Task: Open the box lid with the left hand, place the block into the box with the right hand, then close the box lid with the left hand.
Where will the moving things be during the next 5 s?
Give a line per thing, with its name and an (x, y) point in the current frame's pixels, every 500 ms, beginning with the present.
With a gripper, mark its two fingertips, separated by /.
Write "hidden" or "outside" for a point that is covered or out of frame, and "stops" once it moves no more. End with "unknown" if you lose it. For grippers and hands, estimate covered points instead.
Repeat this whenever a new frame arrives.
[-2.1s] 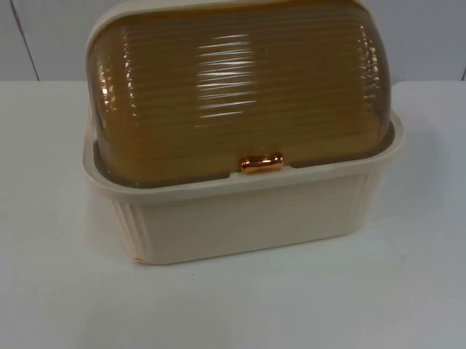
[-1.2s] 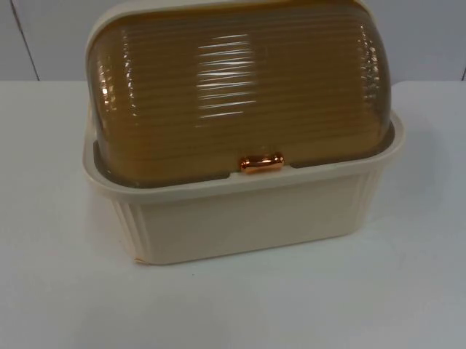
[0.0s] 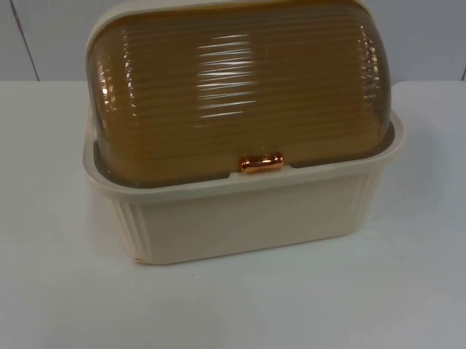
left gripper: outside outside outside outside outside outside outside outside (164, 11)/(175, 57) (189, 23)/(198, 93) (231, 42)/(236, 155)

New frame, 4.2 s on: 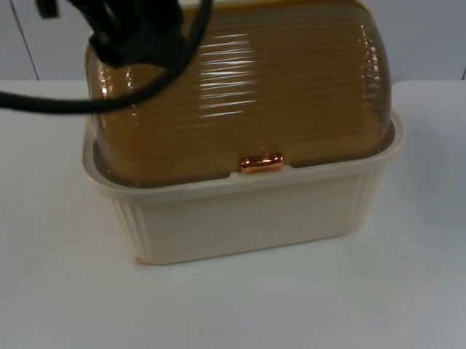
amber translucent box lid: (239, 92) (239, 92) (239, 92) (239, 92) (239, 92) (239, 92) (239, 92) (239, 90) (239, 85) (237, 71) (236, 54)
left gripper: (164, 11)/(175, 57) (206, 30)/(213, 118) (248, 50)/(252, 179) (279, 73)/(281, 221) (267, 109)/(271, 183) (263, 152)/(267, 180) (266, 165)/(269, 189) (262, 152)/(265, 173) (252, 139)/(254, 160) (243, 100)/(244, 120) (233, 54)/(235, 75)

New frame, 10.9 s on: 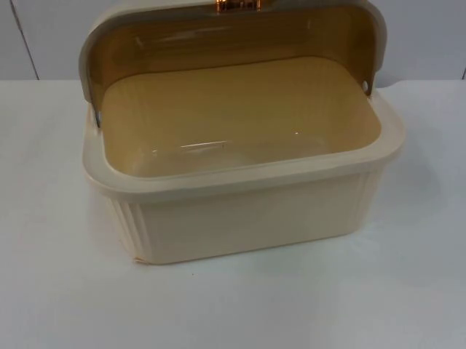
red block: hidden hidden hidden hidden hidden hidden hidden hidden hidden (320, 9) (299, 57)
right gripper: outside outside outside outside outside outside outside outside outside (303, 6)/(315, 13) (275, 66)/(288, 63)

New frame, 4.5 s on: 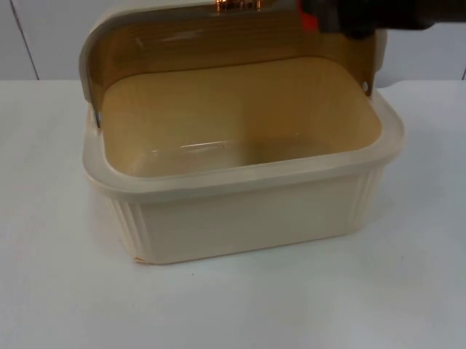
red block: (320, 9) (299, 57) (292, 106) (296, 157) hidden hidden hidden hidden hidden hidden hidden
right gripper: (303, 6)/(315, 13) (275, 66)/(288, 63) (255, 96)/(270, 90) (240, 106)/(259, 103) (242, 123)/(259, 118) outside outside outside outside outside outside

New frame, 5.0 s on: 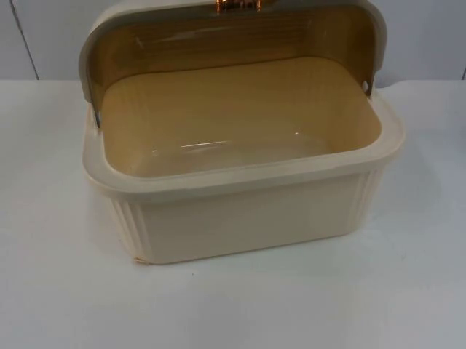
amber translucent box lid: (233, 40) (233, 40) (233, 40) (233, 40) (233, 39) (236, 47) (238, 69) (239, 85) (239, 91) stops
left gripper: outside outside outside outside (235, 0)/(230, 11) (263, 24)/(264, 38) (276, 65)/(282, 81) (268, 60)/(273, 75) (258, 0)/(263, 10) outside outside

